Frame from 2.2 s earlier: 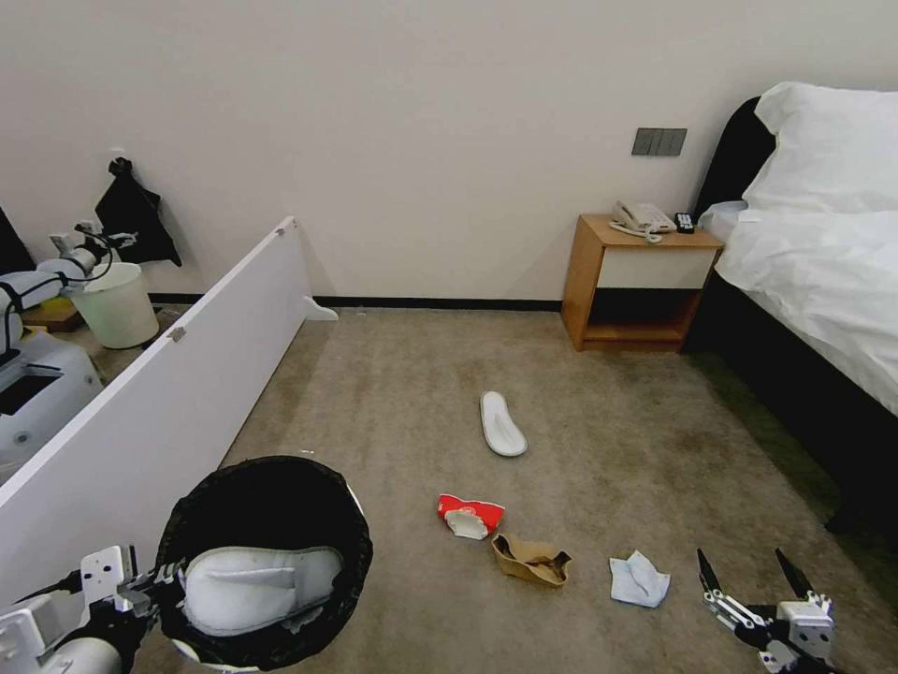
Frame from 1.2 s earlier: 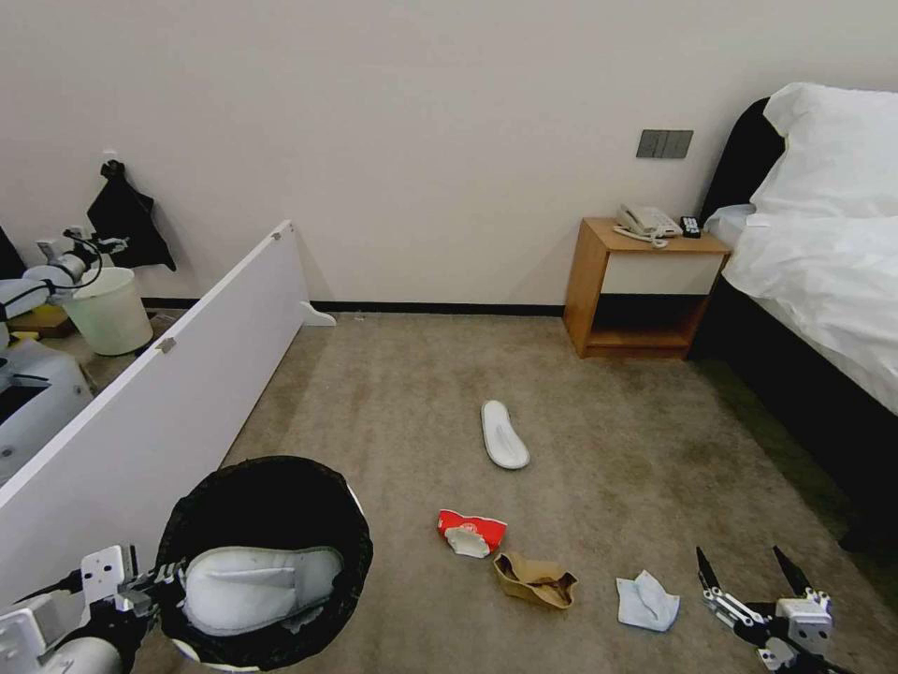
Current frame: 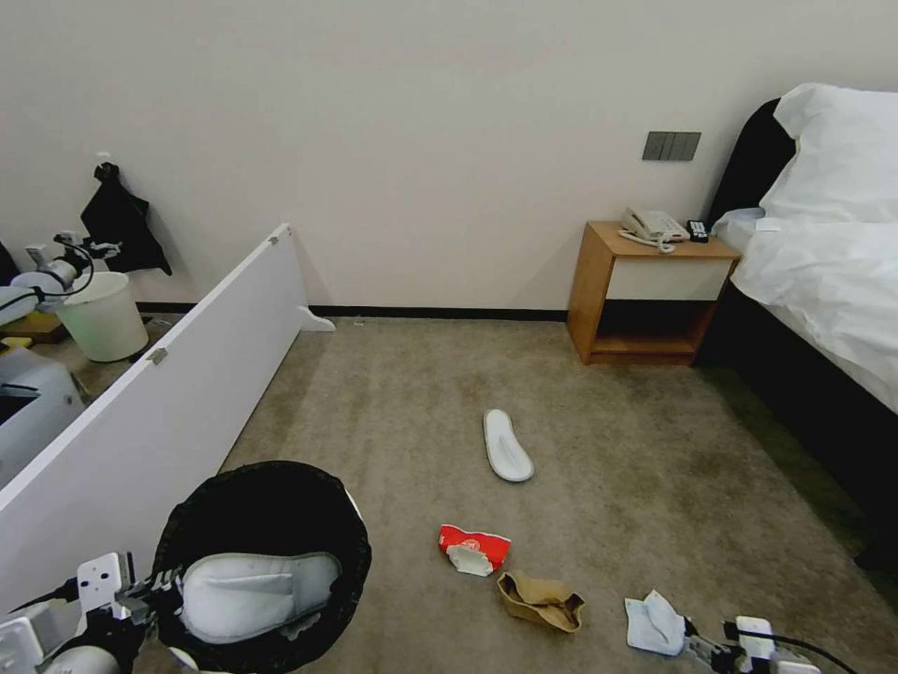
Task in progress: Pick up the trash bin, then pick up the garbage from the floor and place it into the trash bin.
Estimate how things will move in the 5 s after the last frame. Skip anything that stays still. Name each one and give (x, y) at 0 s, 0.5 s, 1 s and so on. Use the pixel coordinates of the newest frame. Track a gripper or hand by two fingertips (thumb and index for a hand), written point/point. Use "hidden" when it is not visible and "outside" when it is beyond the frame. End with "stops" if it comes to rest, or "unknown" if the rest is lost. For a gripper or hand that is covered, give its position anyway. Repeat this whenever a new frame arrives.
trash bin with black liner: (261, 569) (253, 569) (247, 570) (245, 569) (244, 569) (244, 569) (248, 571) (252, 574) (255, 568) (259, 545) (264, 520)
white slipper: (258, 595) (250, 598) (244, 600) (242, 600) (241, 600) (241, 600) (245, 603) (248, 606) (251, 597) (254, 569) (261, 543)
light blue face mask: (655, 625) (655, 625) (655, 625) (655, 625) (657, 625) (668, 623) (579, 516) (491, 408) (368, 354) (232, 381) (248, 418)
black garment: hidden hidden hidden hidden hidden hidden hidden hidden hidden (27, 161) (82, 214)
left gripper: (188, 581)/(180, 590) (179, 585)/(171, 594) (172, 588)/(164, 596) (171, 587)/(162, 595) (168, 587)/(160, 595) (168, 587)/(160, 595) (172, 590)/(164, 598) (176, 592)/(168, 601) (180, 583)/(171, 591) (184, 553)/(176, 561) (191, 524)/(183, 533)
right gripper: (685, 619)/(727, 623) (658, 620)/(697, 617) (638, 621)/(674, 612) (636, 620)/(671, 612) (638, 619)/(665, 612) (657, 618)/(664, 615) (568, 511)/(575, 508) (480, 404)/(486, 401) (357, 351)/(363, 348) (223, 381)/(230, 377) (236, 419)/(243, 415)
human hand: outside outside outside outside outside outside outside outside outside (35, 120)/(44, 117) (83, 150)/(80, 160)

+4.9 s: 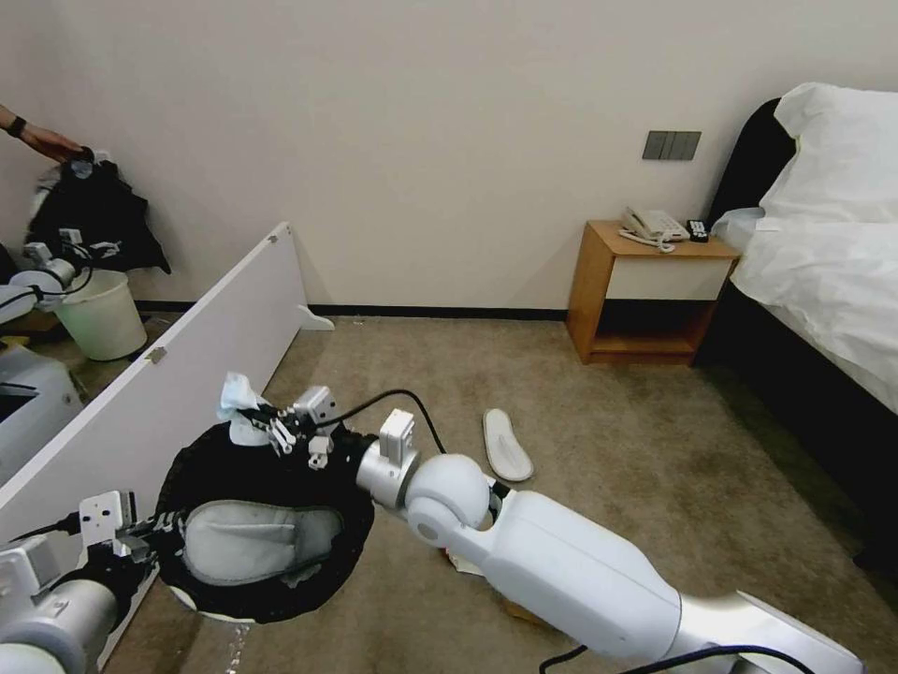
trash bin with black liner: (264, 520) (264, 521) (264, 523) (266, 526) (265, 531) (262, 538) (259, 542) stops
white slipper: (261, 542) (261, 545) (261, 548) (261, 551) (260, 556) (258, 564) (255, 569) stops
light blue face mask: (247, 410) (251, 452) (254, 486) (254, 509) (253, 524) (251, 529) (248, 534) stops
black garment: (77, 213) (99, 218) (112, 220) stops
left gripper: (191, 524)/(182, 532) (192, 526)/(183, 535) (192, 529)/(184, 538) (191, 533)/(183, 541) (189, 537)/(181, 546) (186, 544)/(178, 552) (184, 550)/(175, 558) stops
right gripper: (237, 410)/(244, 406) (234, 454)/(241, 451) (236, 479)/(250, 465) (246, 475)/(279, 433) (290, 432)/(336, 389) (404, 384)/(455, 370) (534, 439)/(589, 433) (610, 510)/(672, 509) (626, 544)/(691, 543) (627, 541)/(691, 541) (621, 543)/(683, 539)
human hand: (81, 149)/(79, 159) (88, 155)/(85, 164) (92, 158)/(89, 167) (93, 158)/(89, 165) (70, 163)/(71, 171) (34, 173)/(43, 181) outside outside outside outside outside

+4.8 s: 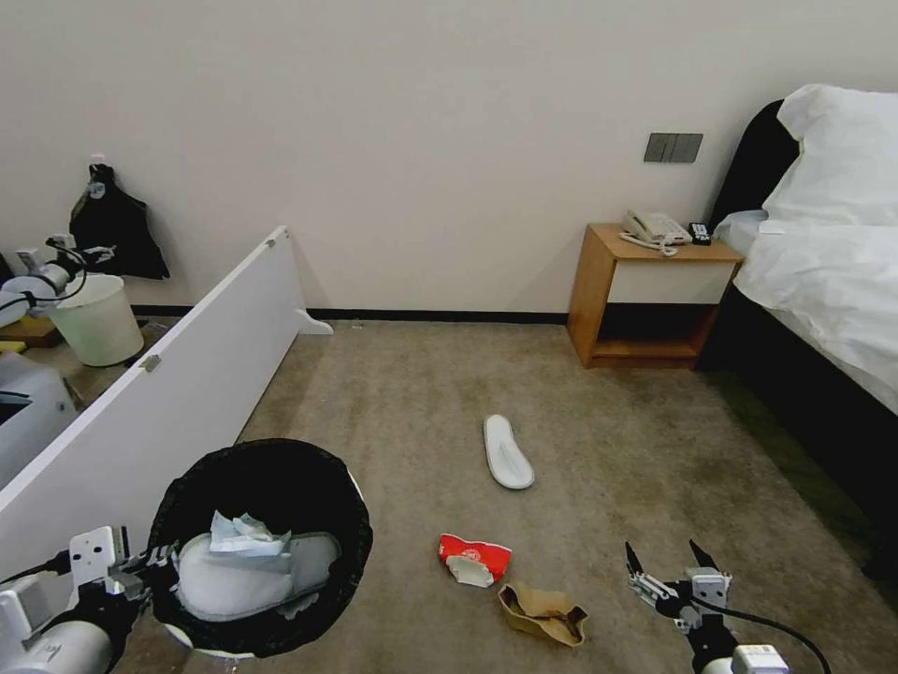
brown paper bag: (543, 615) (543, 615) (543, 615) (543, 615) (543, 615) (542, 615) (543, 615) (549, 618) (557, 605) (560, 518) (434, 361)
right gripper: (626, 541)/(690, 539) (613, 548)/(673, 538) (565, 580)/(612, 555) (531, 603)/(571, 570) (506, 602)/(545, 574) (498, 609)/(537, 578) (500, 608)/(533, 585) (516, 601)/(532, 589) (535, 586)/(540, 580) (542, 502)/(548, 499) (412, 332)/(419, 329)
second robot's gripper: (118, 249)/(115, 256) (118, 249)/(115, 256) (118, 249)/(115, 256) (118, 249)/(115, 256) (118, 249)/(115, 256) (118, 249)/(115, 256) (118, 249)/(115, 256) (118, 249)/(115, 256) (107, 242)/(104, 249) (98, 239)/(96, 247) (102, 247)/(100, 254)

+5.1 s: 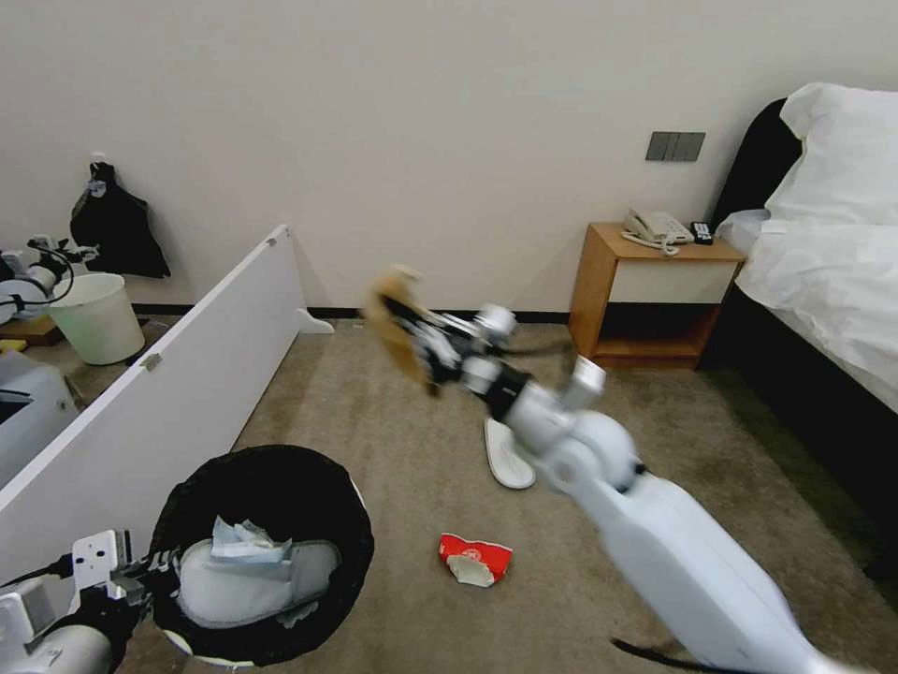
brown paper bag: (403, 330) (206, 351) (226, 403) (247, 455) (267, 507) (277, 521) (286, 535) (290, 542) stops
right gripper: (380, 298)/(387, 295) (171, 326)/(180, 322) (190, 380)/(198, 376) (209, 433)/(217, 430) (227, 487)/(236, 484) (224, 503)/(257, 480) (221, 519)/(279, 476) (224, 525)/(302, 473) (304, 457)/(365, 413) (445, 406)/(492, 380) (526, 435)/(577, 424)
second robot's gripper: (102, 249)/(100, 256) (102, 250)/(100, 257) (102, 251)/(99, 258) (102, 252)/(99, 259) (101, 253)/(98, 260) (96, 249)/(94, 256) (90, 246)/(89, 253) (90, 243)/(89, 250) (89, 240)/(87, 247) (84, 240)/(83, 247) (80, 246)/(79, 254)

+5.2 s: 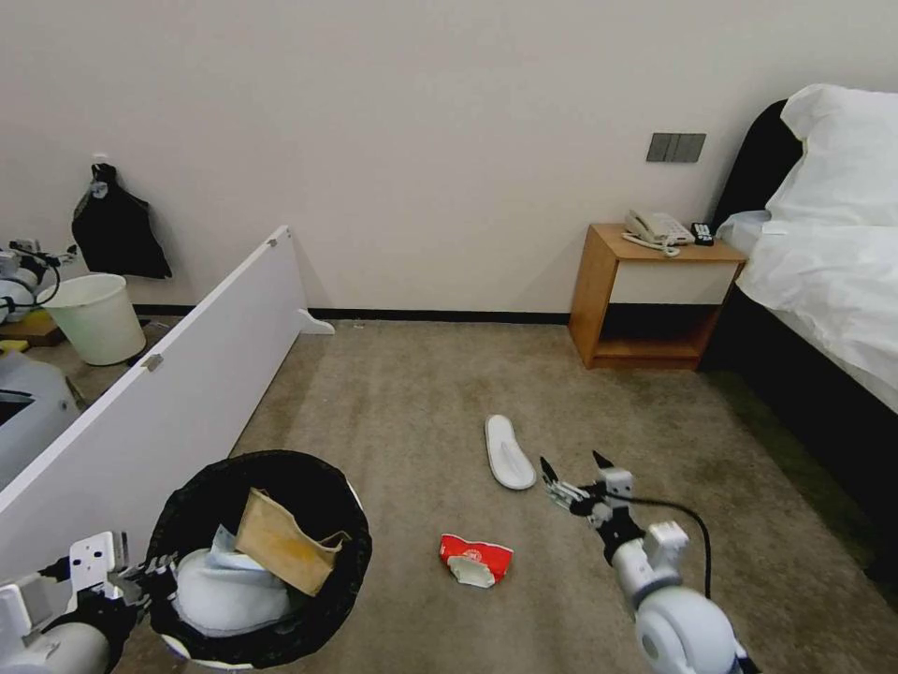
red and white paper wrapper: (476, 560) (476, 560) (476, 560) (476, 565) (477, 576) (478, 585) (480, 597) stops
black garment: (111, 225) (111, 225) (111, 225) (111, 225) (110, 227) (107, 229) (94, 227) (76, 230) (56, 235) (54, 255) (73, 291)
right gripper: (540, 456)/(593, 451) (602, 498)/(664, 493) (624, 510)/(690, 507) (622, 511)/(689, 507) (619, 512)/(685, 507) (619, 513)/(685, 506) (617, 510)/(681, 504) (577, 535)/(633, 520) (529, 567)/(574, 540) (491, 591)/(529, 556) (472, 605)/(508, 566)
second robot's gripper: (79, 249)/(77, 257) (93, 236)/(92, 245) (101, 211)/(108, 228) (102, 188)/(110, 209) (98, 185)/(102, 198) (91, 192)/(93, 200) (64, 211)/(67, 217) (43, 225)/(46, 230) (25, 237)/(28, 243) (20, 254)/(21, 259) (30, 274)/(30, 280)

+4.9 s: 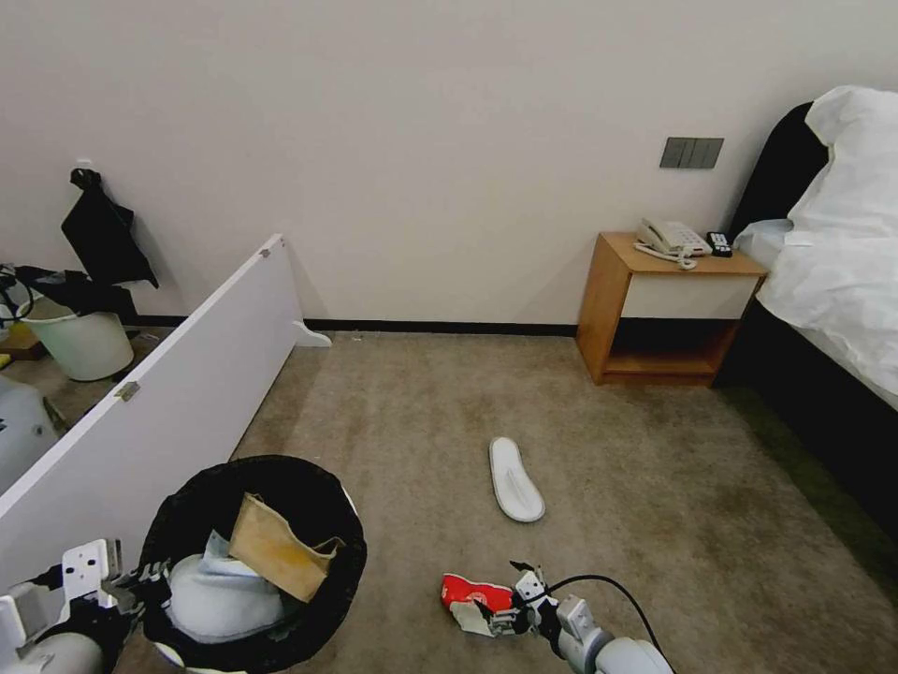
trash bin with black liner: (253, 566) (254, 566) (254, 564) (254, 563) (254, 563) (254, 562) (268, 569) (296, 553) (307, 536) stops
white slipper: (247, 595) (247, 595) (247, 594) (247, 594) (247, 594) (247, 593) (260, 601) (288, 580) (299, 562) stops
light blue face mask: (237, 562) (237, 562) (238, 561) (239, 560) (239, 560) (239, 559) (253, 566) (282, 546) (293, 531) stops
brown paper bag: (283, 548) (283, 548) (284, 547) (285, 546) (285, 546) (285, 545) (296, 555) (324, 538) (334, 524) stops
red and white paper wrapper: (481, 604) (481, 604) (481, 604) (481, 604) (480, 595) (483, 588) (504, 507) (507, 385) (422, 366) (349, 433) (356, 479)
black garment: (73, 291) (73, 293) (73, 293) (73, 293) (73, 293) (73, 292) (73, 288) (59, 274) (59, 267) (49, 258) (31, 281)
left gripper: (175, 576)/(167, 584) (175, 576)/(167, 584) (176, 574)/(168, 582) (177, 573)/(168, 581) (177, 573)/(168, 581) (177, 571)/(168, 580) (191, 576)/(182, 584) (224, 550)/(216, 559) (237, 534)/(229, 542) stops
right gripper: (474, 601)/(511, 563) (463, 621)/(497, 580) (470, 630)/(504, 591) (476, 625)/(505, 602) (480, 604)/(494, 593) (484, 594)/(491, 591) (508, 514)/(515, 511) (508, 396)/(515, 396) (424, 378)/(431, 378) (354, 441)/(361, 440) (354, 491)/(362, 490)
second robot's gripper: (31, 272)/(31, 278) (28, 282)/(28, 288) (30, 282)/(28, 290) (17, 251)/(17, 261) (39, 267)/(36, 279) (42, 275)/(39, 281) (32, 274)/(31, 279) (21, 247)/(21, 254) (25, 239)/(25, 246) (17, 229)/(17, 236) (42, 250)/(39, 257)

